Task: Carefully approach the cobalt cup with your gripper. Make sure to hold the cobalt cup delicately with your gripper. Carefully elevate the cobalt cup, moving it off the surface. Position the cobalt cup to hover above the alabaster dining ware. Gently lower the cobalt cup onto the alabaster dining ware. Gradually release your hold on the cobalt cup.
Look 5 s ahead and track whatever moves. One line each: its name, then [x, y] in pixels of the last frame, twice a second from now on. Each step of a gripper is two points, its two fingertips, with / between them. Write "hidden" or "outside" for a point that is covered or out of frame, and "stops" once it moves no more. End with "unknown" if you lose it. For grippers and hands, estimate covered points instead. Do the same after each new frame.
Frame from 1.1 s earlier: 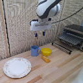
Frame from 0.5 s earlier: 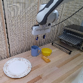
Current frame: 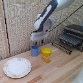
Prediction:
blue mug: [35, 51] [35, 51] [35, 51] [35, 50] [34, 50] [33, 43] [29, 38] [23, 41] [17, 47] [16, 54] [16, 59]
gripper: [43, 43]/[37, 44] [41, 47]/[35, 49] [41, 49]/[36, 51] [39, 49]/[36, 50] [37, 50]/[36, 50] [36, 43]/[36, 43] [33, 37]/[33, 37] [26, 39]/[26, 39] [21, 46]/[21, 46] [20, 52]/[20, 52] [20, 58]/[19, 58]

